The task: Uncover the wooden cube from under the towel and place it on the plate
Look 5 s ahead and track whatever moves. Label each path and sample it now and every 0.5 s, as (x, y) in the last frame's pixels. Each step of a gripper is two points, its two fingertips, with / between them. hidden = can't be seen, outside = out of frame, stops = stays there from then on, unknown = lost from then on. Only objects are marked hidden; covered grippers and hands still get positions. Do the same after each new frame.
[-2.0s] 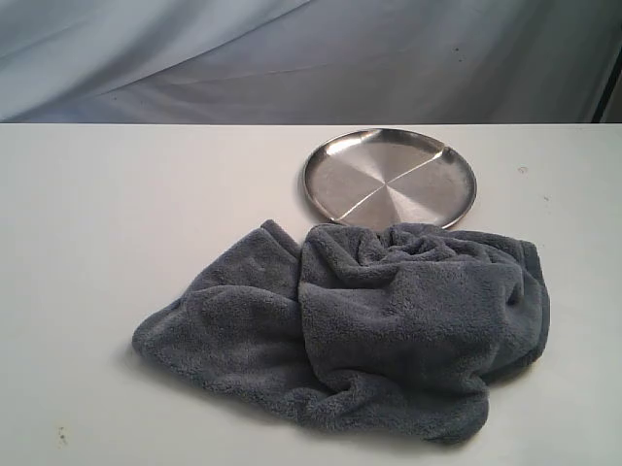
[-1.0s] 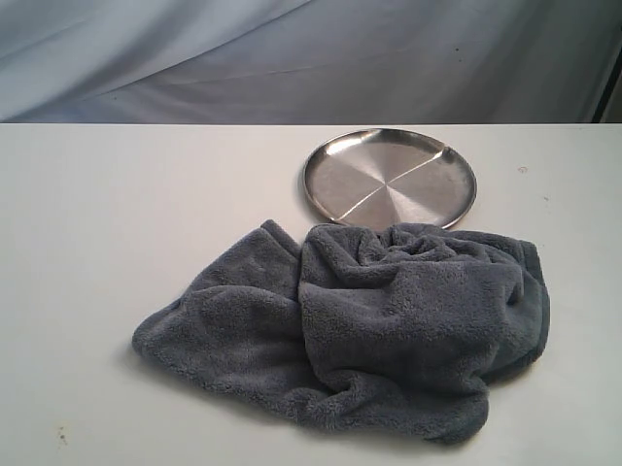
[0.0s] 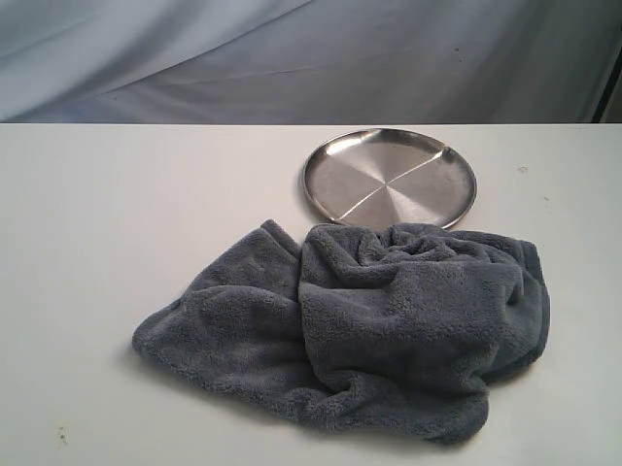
robot's right gripper: outside outside outside outside outside (444, 306)/(444, 306) (440, 405)/(440, 405) (533, 404)/(533, 404) (566, 293)/(566, 293) (470, 225)/(470, 225) (317, 224)/(317, 224)

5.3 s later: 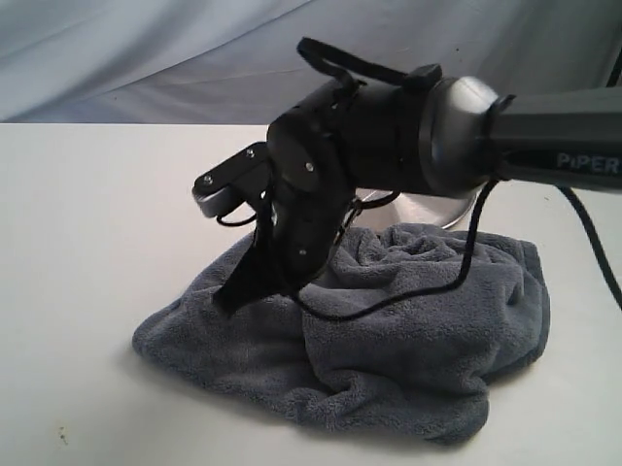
robot's right gripper: (279, 283)/(279, 283) (369, 386)/(369, 386) (505, 319)/(505, 319) (498, 215)/(498, 215) (311, 215)/(311, 215) (246, 321)/(246, 321) (345, 418)/(345, 418) (460, 394)/(460, 394) (540, 359)/(540, 359) (533, 263)/(533, 263) (507, 289)/(507, 289)

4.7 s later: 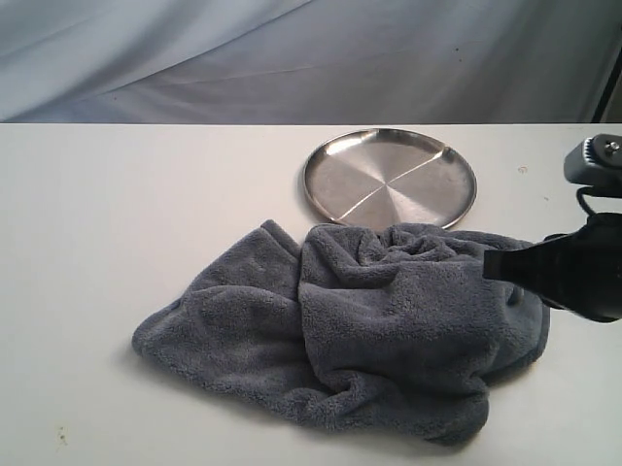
grey towel: (354, 330) (354, 330) (354, 330) (354, 330) (355, 330) (357, 329) (365, 306) (399, 266) (393, 228) (352, 216) (305, 220)
robot's right gripper: (518, 263)/(518, 263) (500, 273)/(500, 273) (454, 267)/(510, 254) (460, 274)/(515, 264) (464, 284)/(500, 278) (485, 280)/(486, 280) (515, 199)/(517, 199) (529, 87)/(530, 87) outside outside outside

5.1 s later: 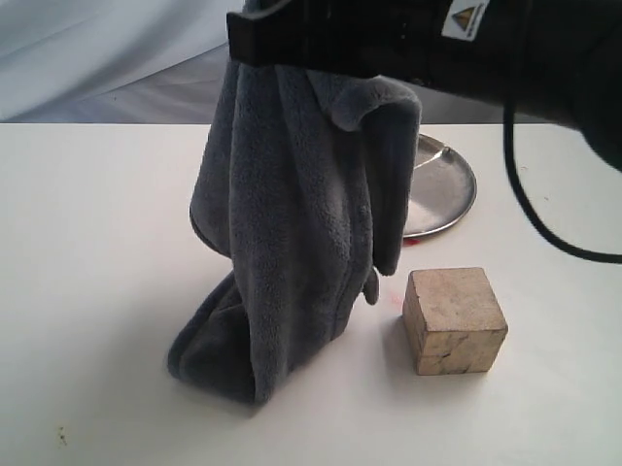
grey towel: (295, 221) (282, 266) (272, 302) stops
robot's right gripper: outside (236, 119)/(237, 119) (225, 202)/(226, 202) (197, 217)/(248, 191) (208, 168)/(271, 140) (377, 208)/(438, 187) (434, 280)/(522, 271) (406, 263)/(500, 255) (405, 270)/(499, 262) (403, 291)/(496, 283) (404, 303)/(496, 295)

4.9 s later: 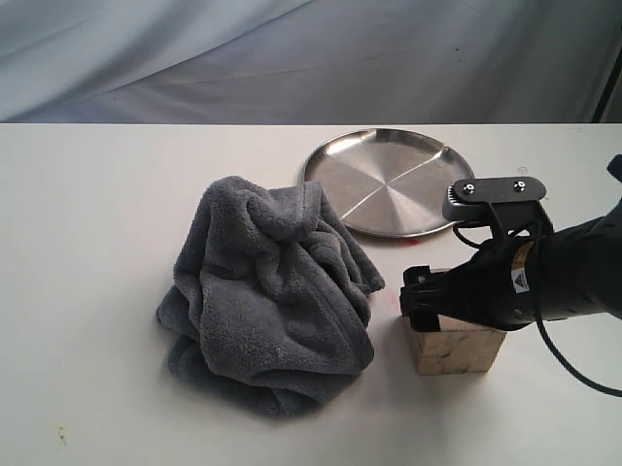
wooden cube: (454, 321) (454, 321) (452, 321) (439, 316) (420, 292) (396, 220) (404, 169) (382, 152) (385, 160) (382, 167) (382, 169)
robot's right gripper: (403, 301)/(495, 293) (411, 307)/(503, 296) (406, 333)/(485, 317) (398, 322)/(470, 311) (386, 288)/(456, 279) (359, 215)/(427, 204) (386, 143)/(452, 130) (353, 145)/(408, 131) (359, 152)/(411, 138) (358, 157)/(409, 144) (360, 156)/(411, 144)

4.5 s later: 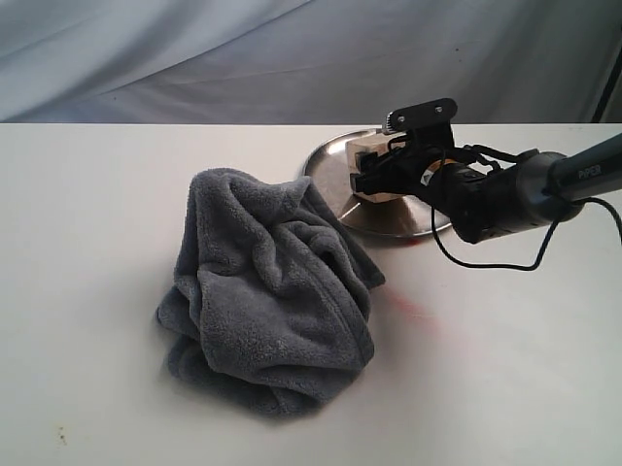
robot's right gripper: (358, 157)/(409, 144) (360, 156)/(411, 144) (354, 168)/(407, 155) (340, 128)/(403, 111) (365, 53)/(431, 34) outside outside outside stops

